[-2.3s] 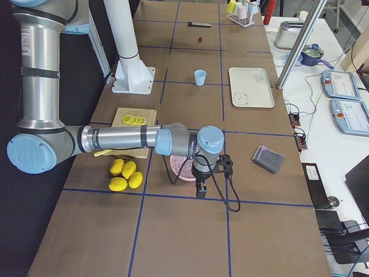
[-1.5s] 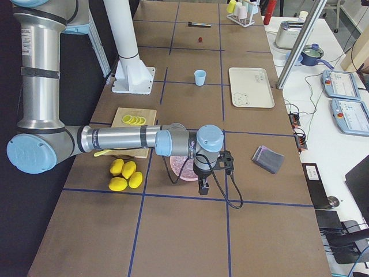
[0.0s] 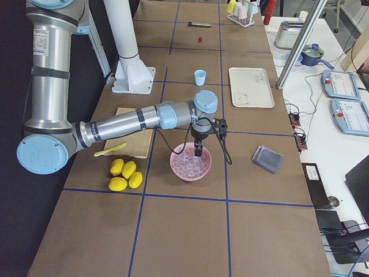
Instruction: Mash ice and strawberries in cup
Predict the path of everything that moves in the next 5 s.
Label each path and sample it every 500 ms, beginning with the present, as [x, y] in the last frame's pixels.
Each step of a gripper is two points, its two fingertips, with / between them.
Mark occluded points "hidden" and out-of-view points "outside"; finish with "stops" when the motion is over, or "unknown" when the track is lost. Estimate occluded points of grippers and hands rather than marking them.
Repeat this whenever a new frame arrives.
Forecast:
clear ice cube: [182, 155] [182, 155] [182, 155] [182, 155] [182, 155] [182, 155] [184, 143] [189, 113] [194, 82] [195, 69] [194, 68]
robot's right gripper: [196, 137]/[196, 153] [190, 140]/[183, 155] [189, 145]/[181, 157] [189, 148]/[182, 160] [189, 152]/[182, 162] [187, 156]/[184, 160] [189, 147]/[187, 150] [200, 114]/[199, 118] [203, 77]/[201, 79] [202, 62]/[200, 64] [201, 64]/[199, 66]

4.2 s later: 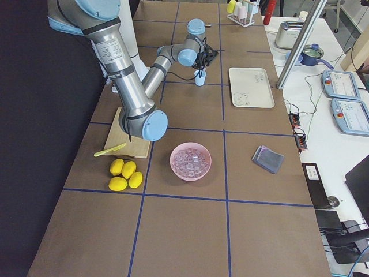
robot's right gripper: [203, 67]/[200, 70] [201, 62]/[199, 64] [201, 65]/[198, 67] [201, 64]/[194, 70] [206, 64]/[197, 73] [204, 92]/[198, 105] [192, 120]/[193, 134] [188, 138]/[193, 151] [188, 145]/[193, 158] [192, 147]/[197, 160] [193, 151]/[197, 163]

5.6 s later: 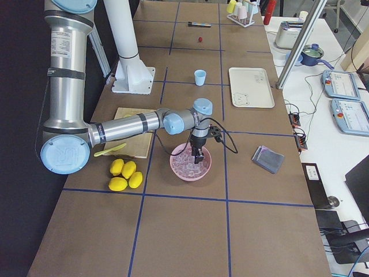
clear ice cube: [196, 160] [199, 143] [202, 125] [200, 101] [198, 77] hidden hidden hidden hidden hidden hidden
robot's right gripper: [193, 154]/[197, 164] [196, 154]/[198, 157] [201, 124]/[202, 127] [197, 87]/[197, 90] [198, 71]/[197, 74] [200, 70]/[199, 73] [201, 69]/[199, 75] [203, 67]/[199, 79] [198, 92]/[194, 105] [186, 130]/[185, 145] [186, 152]/[188, 168]

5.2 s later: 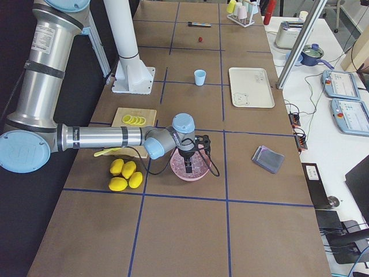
clear ice cube: [190, 170] [190, 170] [192, 163] [196, 142] [200, 120] [199, 103] [197, 87] [195, 71] hidden hidden hidden
robot's right gripper: [188, 155]/[189, 171] [189, 159]/[191, 174] [190, 165]/[190, 169] [196, 152]/[196, 156] [206, 113]/[205, 116] [204, 79]/[203, 82] [203, 68]/[202, 71] [201, 70]/[200, 72] [202, 68]/[198, 74] [202, 64]/[196, 75] [207, 66]/[200, 77]

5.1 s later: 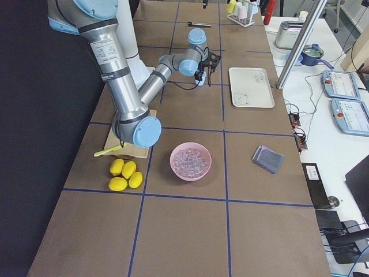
red strawberry: hidden hidden [200, 39] [200, 39] [200, 40] [201, 41] [202, 42] [201, 52] [200, 62] [200, 69] [200, 71]
robot's left gripper: [205, 6]/[204, 9] [206, 20]/[205, 25] [202, 32]/[201, 38] [201, 35]/[200, 42] [200, 37]/[199, 43] [201, 40]/[200, 43] [203, 41]/[202, 43] [204, 52]/[204, 53] [201, 65]/[201, 66] [201, 69]/[201, 70] [202, 68]/[202, 70]
robot's right gripper: [208, 67]/[201, 79] [203, 95]/[198, 110] [189, 129]/[188, 147] [186, 135]/[185, 153] stops

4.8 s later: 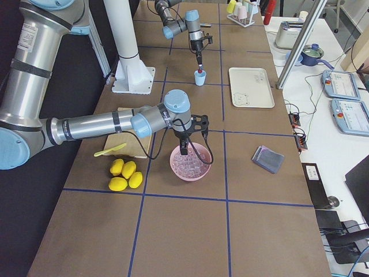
metal muddler with black tip: [199, 24] [199, 24] [199, 24] [199, 24] [199, 24] [199, 24] [199, 24] [199, 24] [200, 27] [201, 33] [203, 39]
robot's left gripper: [201, 69]/[201, 71] [204, 65]/[203, 68] [210, 49]/[208, 54] [210, 26]/[208, 30] [206, 19]/[205, 24] [204, 20]/[203, 25] [204, 21]/[203, 26] [205, 22]/[204, 27] [206, 24]/[205, 27] [208, 26]/[208, 27] [212, 36]/[211, 37]

